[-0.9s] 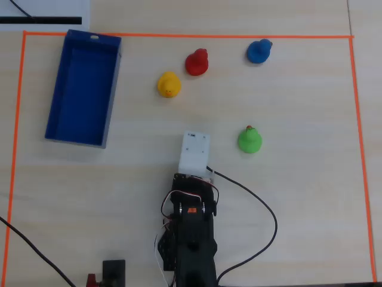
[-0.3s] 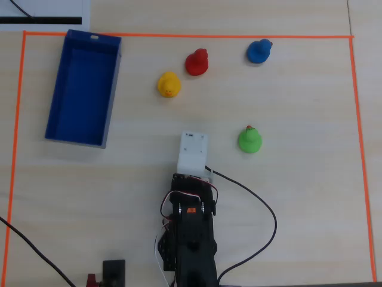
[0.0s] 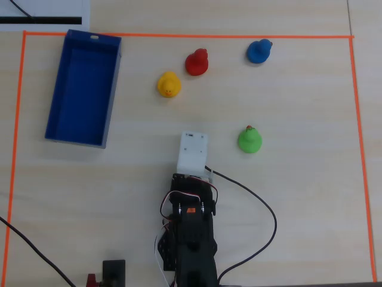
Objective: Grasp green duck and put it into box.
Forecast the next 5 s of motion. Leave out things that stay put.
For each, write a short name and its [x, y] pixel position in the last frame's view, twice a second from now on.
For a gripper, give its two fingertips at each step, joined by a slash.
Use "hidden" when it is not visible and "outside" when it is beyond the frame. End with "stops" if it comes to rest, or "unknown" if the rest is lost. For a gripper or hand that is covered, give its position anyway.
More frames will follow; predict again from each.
green rubber duck: [250, 140] [250, 140] hidden [250, 140] [250, 140] [251, 141] [204, 110] [158, 99] [123, 109] [88, 119] [74, 124]
gripper: [188, 178]/[186, 178] [196, 171]/[194, 171] [241, 125]/[217, 114] [277, 125]/[248, 113] [267, 140]/[240, 131] [261, 144]/[244, 138] [230, 112]/[225, 109] [106, 103]/[101, 101] [88, 114]/[83, 112] [82, 117]/[50, 108] [163, 78]/[163, 78]

